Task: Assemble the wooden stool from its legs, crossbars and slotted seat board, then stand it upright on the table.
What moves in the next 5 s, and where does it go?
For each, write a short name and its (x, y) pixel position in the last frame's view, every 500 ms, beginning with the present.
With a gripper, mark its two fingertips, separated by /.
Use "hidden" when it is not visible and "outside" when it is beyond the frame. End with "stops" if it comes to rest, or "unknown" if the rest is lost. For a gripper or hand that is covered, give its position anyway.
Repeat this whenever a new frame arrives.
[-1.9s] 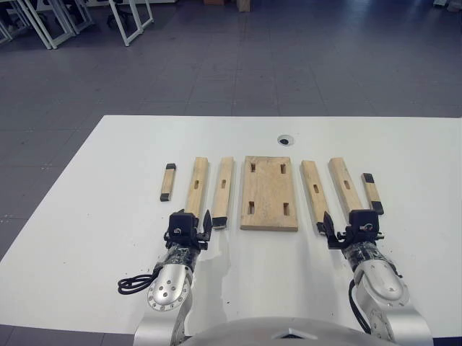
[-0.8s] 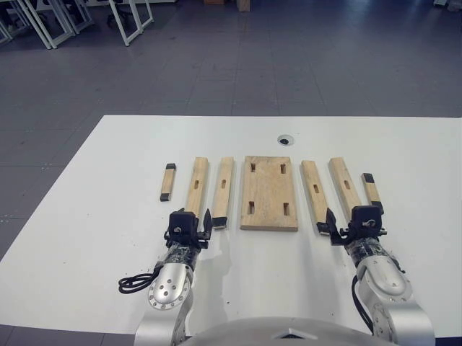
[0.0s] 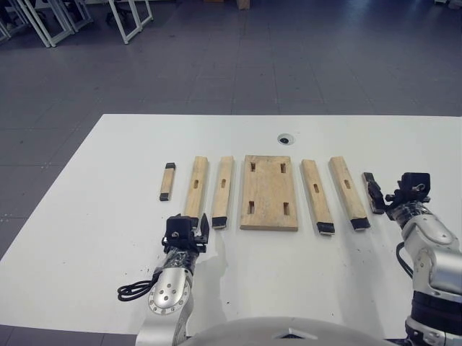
short wooden crossbar with black ends: (373, 193) (373, 193) (373, 193) (370, 193) (321, 156) (279, 150) (260, 165) (241, 169) (214, 164) (187, 159) (180, 166)
left gripper: (179, 213)/(204, 213) (180, 213)/(205, 213) (178, 213)/(203, 212) (178, 210)/(203, 210) (231, 170)/(244, 170) (256, 153)/(264, 152) (256, 152)/(263, 151) (236, 147)/(242, 148) (204, 141)/(212, 144) (171, 134)/(182, 139) (166, 141)/(177, 147)
right gripper: (368, 181)/(402, 180) (366, 195)/(397, 194) (365, 203)/(395, 201) (368, 203)/(378, 201) (321, 169)/(332, 165) (282, 166)/(293, 160) (263, 180)/(275, 173) (267, 188)/(283, 181) (278, 193)/(301, 185) (290, 198)/(320, 190) (295, 199)/(328, 192)

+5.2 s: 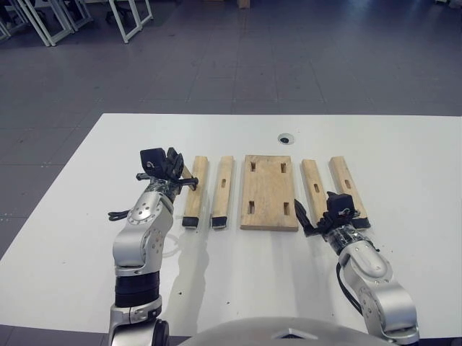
left gripper: (171, 147)/(181, 154) (173, 145)/(182, 151) (172, 148)/(182, 154) (175, 150)/(184, 155) (177, 155)/(186, 161) (175, 165)/(184, 170) (176, 161)/(185, 167) (179, 155)/(187, 161) (180, 151)/(188, 158) (180, 158)/(188, 164) (180, 162)/(189, 168)
right gripper: (295, 199)/(328, 192) (294, 200)/(326, 192) (293, 199)/(326, 191) (293, 198)/(326, 190) (293, 199)/(326, 192) (294, 201)/(326, 193) (293, 203)/(325, 195) (292, 204)/(324, 197) (291, 206)/(323, 200) (290, 208)/(323, 202) (290, 210)/(323, 205)

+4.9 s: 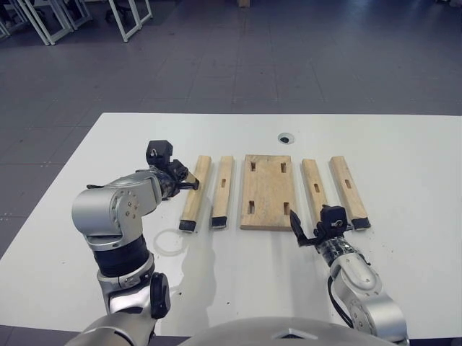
short wooden crossbar with black ends: (188, 175) (191, 177) (189, 177) (189, 177) (190, 177) (194, 177) (192, 177) (193, 177) (147, 85) (174, 65) (222, 68)
slotted wooden stool leg: (196, 193) (197, 196) (197, 196) (197, 196) (197, 196) (198, 196) (199, 197) (199, 197) (185, 106) (224, 82) (276, 81)
left gripper: (179, 163)/(188, 169) (186, 161)/(191, 164) (178, 98)/(198, 97) (170, 94)/(188, 93) (161, 99)/(179, 96) (151, 107)/(172, 103) (173, 208)/(201, 209) (182, 214)/(206, 216) (173, 144)/(193, 140) (202, 134)/(217, 129) (241, 142)/(252, 139)
right gripper: (290, 210)/(323, 205) (289, 213)/(322, 208) (292, 202)/(325, 196) (293, 197)/(326, 191) (293, 196)/(325, 189) (294, 196)/(327, 190) (299, 198)/(333, 193) (304, 181)/(339, 177) (307, 148)/(335, 149) (299, 126)/(314, 131) (289, 109)/(290, 116)

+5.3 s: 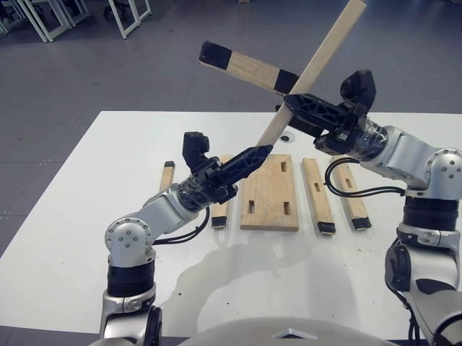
short wooden crossbar with black ends: (251, 70) (269, 100) (296, 87) (302, 94) (275, 131) (261, 147) (257, 152) (249, 160) (256, 169) (259, 174) (256, 175)
slotted wooden stool leg: (307, 80) (314, 116) (335, 102) (338, 105) (311, 137) (293, 154) (290, 159) (283, 158) (290, 165) (295, 171) (292, 172)
slotted wooden seat board: (269, 192) (269, 192) (266, 196) (256, 207) (239, 218) (231, 215) (230, 214) (240, 217) (249, 231) (250, 239) (248, 239)
slotted wooden stool leg: (223, 192) (223, 192) (222, 192) (220, 192) (214, 191) (209, 189) stops
left gripper: (265, 147)/(273, 146) (245, 150)/(253, 153) (238, 175)/(245, 188) (232, 204)/(235, 226) (216, 209)/(214, 234) (209, 204)/(207, 228) (209, 204)/(208, 228) (224, 212)/(224, 237) (238, 217)/(238, 243) (241, 217)/(243, 242) (243, 217)/(247, 241)
right gripper: (283, 98)/(276, 107) (293, 129)/(289, 133) (311, 113)/(312, 119) (312, 120)/(317, 122) (288, 156)/(296, 148) (274, 171)/(284, 160) (270, 177)/(281, 165) (269, 180)/(278, 165) (278, 188)/(286, 172) (281, 194)/(290, 178) (279, 195)/(287, 180)

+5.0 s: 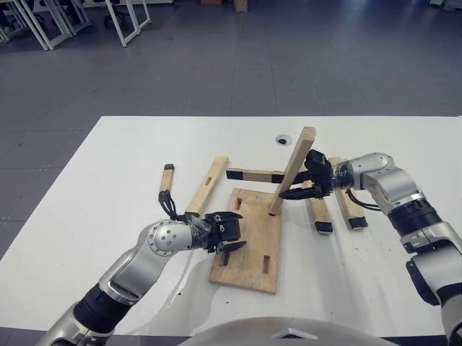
slotted wooden stool leg: (349, 193) (349, 193) (349, 193) (349, 193) (349, 193) (349, 193) (347, 193) (341, 159) (333, 103) (293, 69) (224, 152)
left gripper: (243, 217)/(247, 241) (240, 218)/(246, 240) (237, 218)/(244, 240) (236, 218)/(245, 239) (237, 218)/(246, 238) (237, 216)/(248, 234) (231, 212)/(247, 227) (234, 201)/(249, 214) (245, 185)/(256, 198) (260, 170)/(263, 183) (266, 153)/(261, 162)
right gripper: (279, 195)/(287, 180) (296, 181)/(308, 165) (313, 166)/(328, 151) (301, 77)/(315, 71) (277, 69)/(286, 67) (326, 38)/(335, 34) (354, 124)/(375, 121) (345, 178)/(373, 176) (338, 139)/(364, 134) (313, 130)/(333, 117) (265, 205)/(279, 181)

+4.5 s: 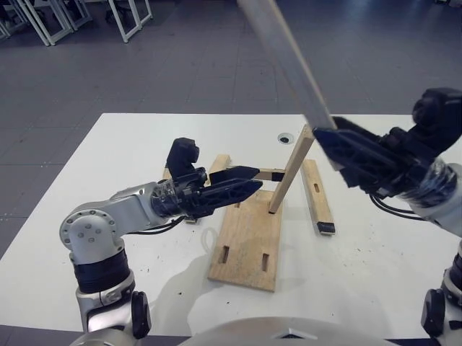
slotted wooden stool leg: (293, 169) (293, 169) (293, 169) (293, 169) (293, 169) (292, 169) (288, 163) (285, 160) (283, 159) stops
slotted wooden seat board: (248, 238) (248, 238) (248, 238) (248, 238) (248, 238) (250, 238) (267, 240) (275, 241) stops
slotted wooden stool leg: (293, 69) (224, 152) (224, 158) (214, 171) (193, 159) (192, 159) (198, 179) (202, 187) (203, 184) (204, 185) (205, 188)
left gripper: (260, 170)/(263, 183) (266, 153)/(261, 162) (261, 156)/(256, 161) (242, 160)/(236, 165) (221, 156)/(225, 167) (219, 155)/(224, 167) (221, 174)/(228, 187) (223, 180)/(230, 194) (222, 177)/(229, 191) (223, 179)/(231, 192) (224, 182)/(232, 195)
right gripper: (313, 130)/(333, 117) (265, 205)/(279, 181) (258, 217)/(273, 191) (305, 215)/(320, 192) (263, 255)/(284, 230) (268, 262)/(287, 235) (291, 254)/(307, 228) (302, 248)/(316, 222) (302, 246)/(315, 220) stops

